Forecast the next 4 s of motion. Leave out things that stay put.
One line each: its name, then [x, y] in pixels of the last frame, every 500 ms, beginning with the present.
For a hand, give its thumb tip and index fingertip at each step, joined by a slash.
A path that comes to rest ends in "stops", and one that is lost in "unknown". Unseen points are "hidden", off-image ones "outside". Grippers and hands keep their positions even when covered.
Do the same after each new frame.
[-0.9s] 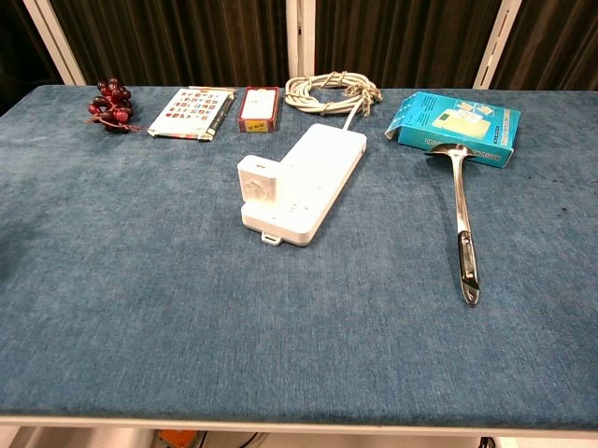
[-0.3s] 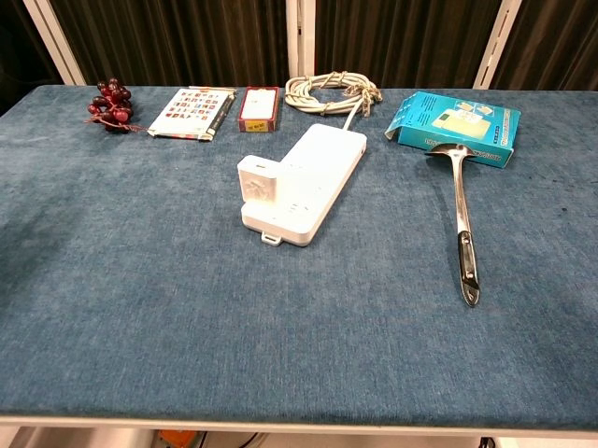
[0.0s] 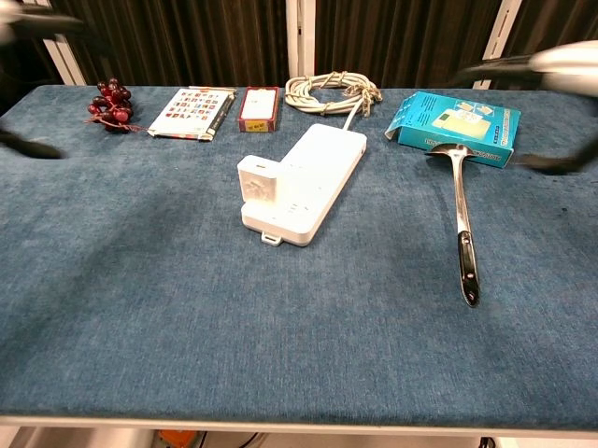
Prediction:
white plug charger: [261, 181] [261, 181] [261, 181] [261, 181] [261, 180] [257, 180] [249, 179] [246, 147] [194, 175]
left robot hand: [64, 154]/[108, 53] [212, 188]/[275, 120] [241, 199]/[292, 152] [262, 203]/[297, 177] [270, 197]/[288, 184] [265, 198]/[283, 185] [257, 193]/[276, 181] [254, 159]/[269, 144] [187, 194]/[210, 154]
right robot hand: [520, 161]/[449, 83] [377, 173]/[320, 133] [370, 184]/[320, 152] [363, 192]/[319, 165] [363, 193]/[318, 166] [362, 196]/[316, 167] [362, 199]/[314, 168] [363, 200]/[317, 170] [383, 153]/[328, 111]

